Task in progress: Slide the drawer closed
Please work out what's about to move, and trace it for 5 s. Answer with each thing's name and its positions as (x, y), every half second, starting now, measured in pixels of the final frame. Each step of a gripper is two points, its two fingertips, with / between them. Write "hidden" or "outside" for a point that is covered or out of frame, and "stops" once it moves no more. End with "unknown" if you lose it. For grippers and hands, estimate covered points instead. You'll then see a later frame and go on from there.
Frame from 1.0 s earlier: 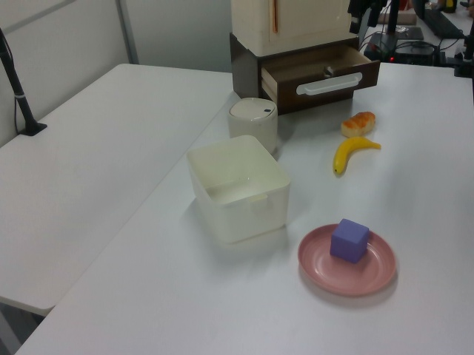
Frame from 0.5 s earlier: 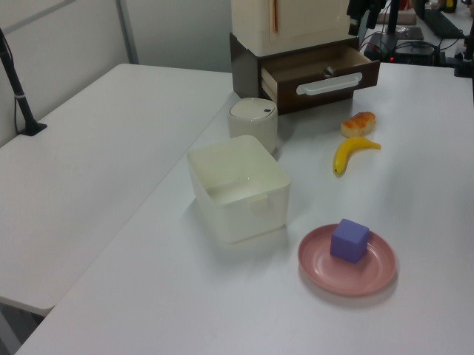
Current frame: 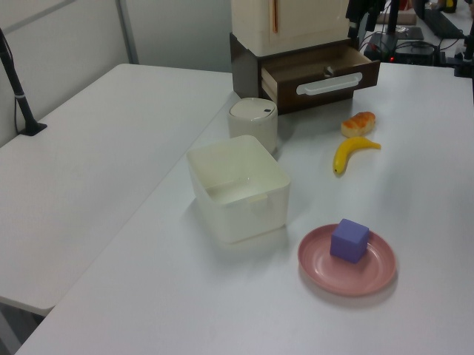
dark brown drawer with white handle: (318, 75) (318, 75) (318, 75) (318, 75) (318, 75) (318, 74) (315, 71) (307, 64) (304, 61) stops
gripper: (369, 31)/(353, 38) (382, 40)/(369, 46) (377, 46)/(376, 47) (372, 69)/(372, 69) (348, 116)/(348, 116) (332, 110)/(331, 110) (327, 101)/(326, 102) (322, 84)/(322, 84) (323, 75)/(323, 75) (324, 75)/(324, 75) (329, 87)/(329, 87)

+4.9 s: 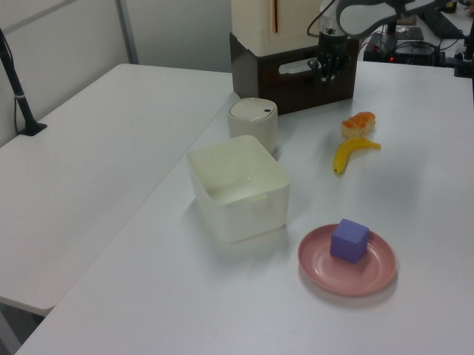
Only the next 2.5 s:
gripper: (326, 86)/(326, 86) (345, 61)/(344, 61) (348, 50)/(346, 50) (356, 41)/(343, 48) (362, 36)/(353, 46) (364, 30)/(354, 40)

